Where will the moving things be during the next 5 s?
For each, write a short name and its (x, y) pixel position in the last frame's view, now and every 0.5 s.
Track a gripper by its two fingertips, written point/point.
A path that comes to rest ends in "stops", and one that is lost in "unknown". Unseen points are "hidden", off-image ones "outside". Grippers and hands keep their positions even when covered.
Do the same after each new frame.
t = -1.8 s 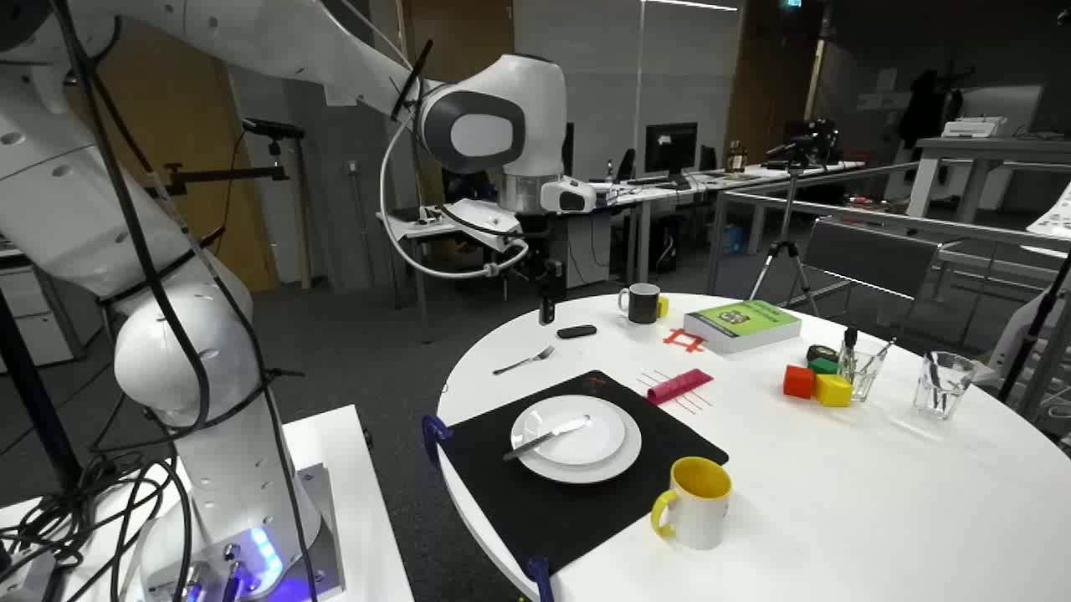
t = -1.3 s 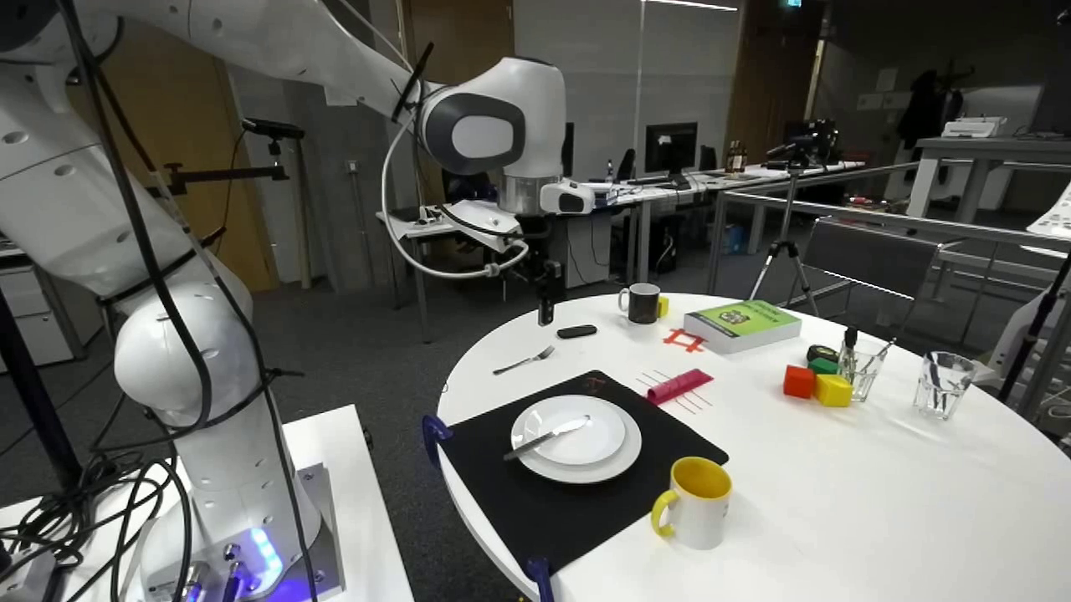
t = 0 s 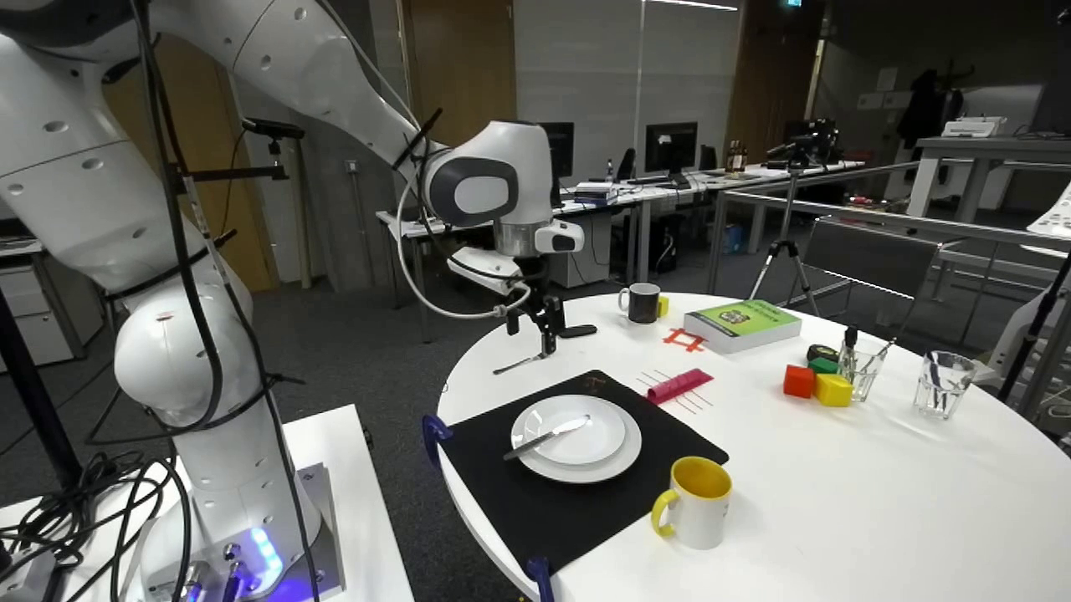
gripper: (550, 353)/(516, 335) (550, 379)/(517, 359) (545, 390)/(513, 370) (547, 389)/(515, 369) (548, 399)/(516, 377) (548, 417)/(517, 395) (550, 431)/(522, 408) (554, 441)/(527, 417) (559, 444)/(531, 421) (562, 444)/(534, 421) (566, 446)/(539, 426)

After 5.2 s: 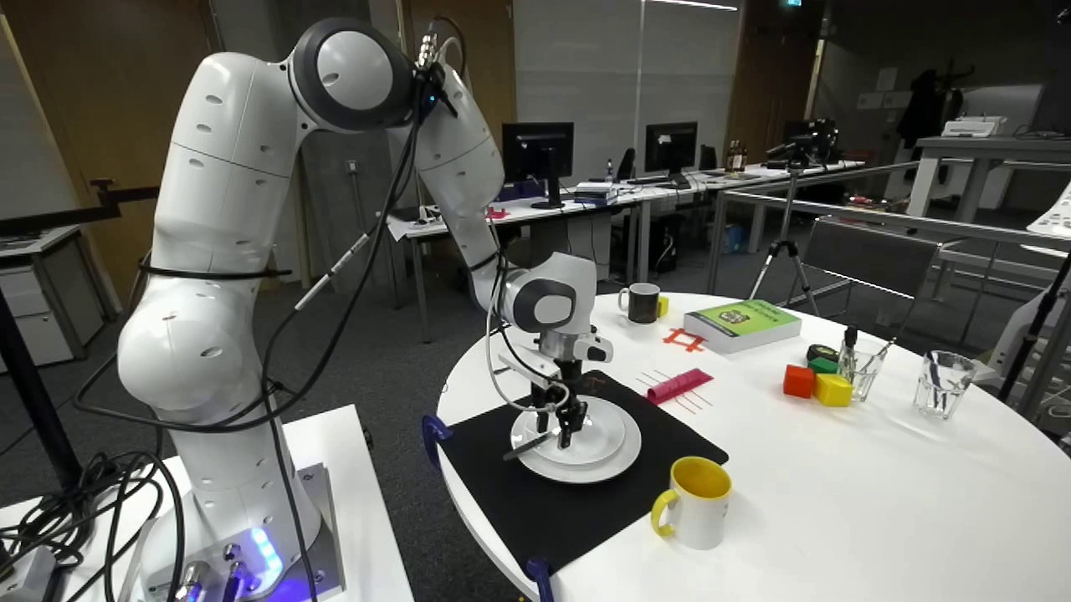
silver table knife: (547, 436) (549, 438) (549, 438) (554, 427) (550, 399) (545, 370) (536, 349) (524, 337) stops
gripper: (564, 447)/(543, 431) (559, 440)/(554, 437) (560, 441)/(556, 437) (564, 431)/(559, 428) (562, 401)/(558, 399) (555, 372)/(550, 370) (544, 352)/(540, 350) (532, 340)/(529, 338) stops

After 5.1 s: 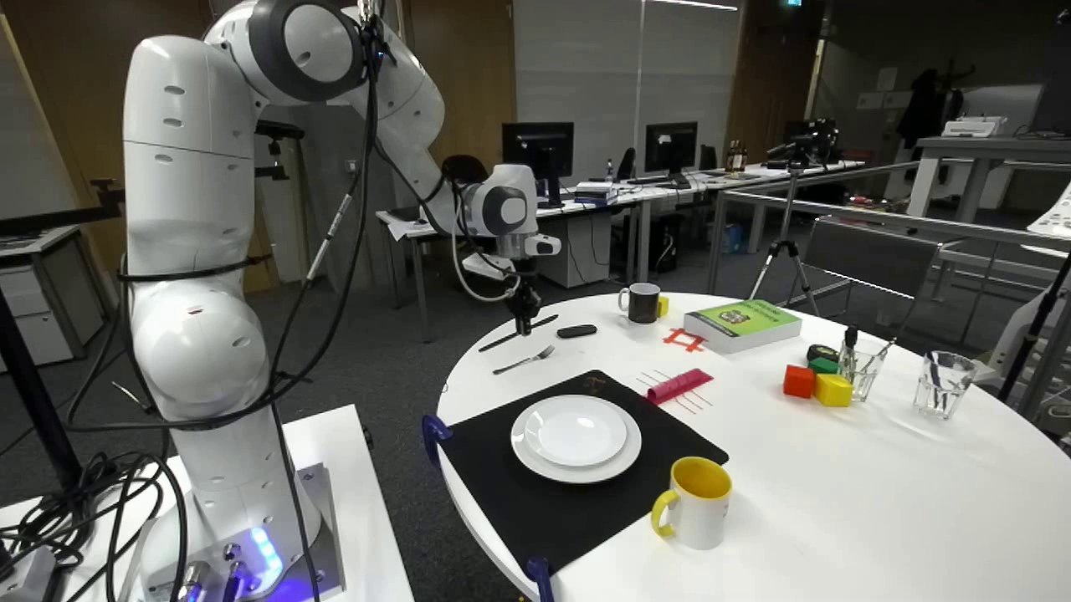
silver table knife: (519, 333) (524, 331) (518, 330) (512, 329) (507, 330) (507, 348) (512, 351) stops
gripper: (527, 334)/(523, 333) (532, 333)/(528, 331) (523, 331)/(519, 330) (519, 330)/(515, 328) (513, 333)/(510, 331) (515, 351)/(512, 349) (520, 354)/(517, 353) (521, 356)/(518, 355) (528, 356)/(514, 350) (537, 348)/(519, 338) (544, 338)/(527, 328)

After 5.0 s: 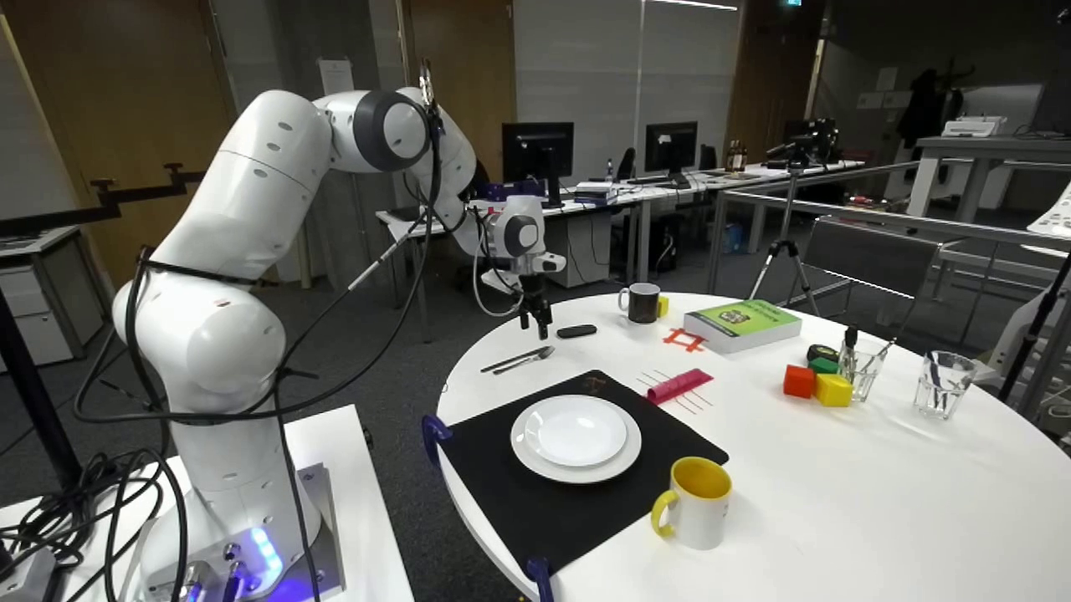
gripper: (544, 338)/(527, 328) (540, 347)/(525, 336) (536, 371)/(524, 356) (537, 408)/(525, 390) (551, 433)/(537, 406) (558, 433)/(539, 402) (555, 438)/(534, 406) (553, 437)/(533, 406) (561, 435)/(540, 404) (571, 461)/(548, 425) (590, 467)/(567, 426)

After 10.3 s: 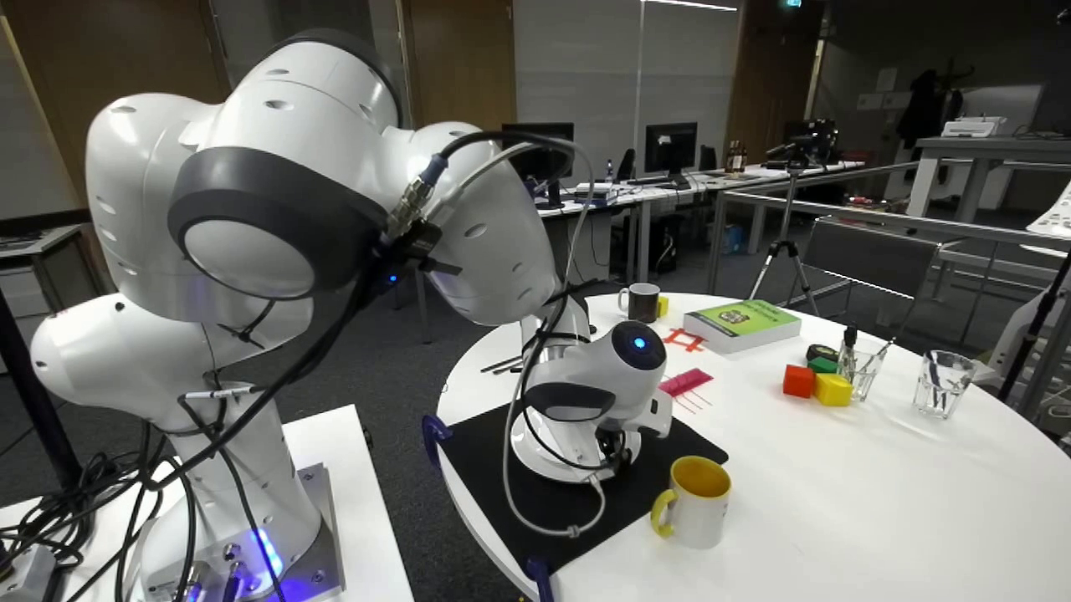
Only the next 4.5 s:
gripper: (606, 464)/(580, 423) (600, 461)/(587, 439) (598, 455)/(594, 449) (601, 453)/(598, 447) (610, 448)/(606, 441) (613, 436)/(609, 429) (610, 434)/(606, 427) (605, 443)/(601, 436) (601, 451)/(597, 445) (604, 460)/(594, 444)

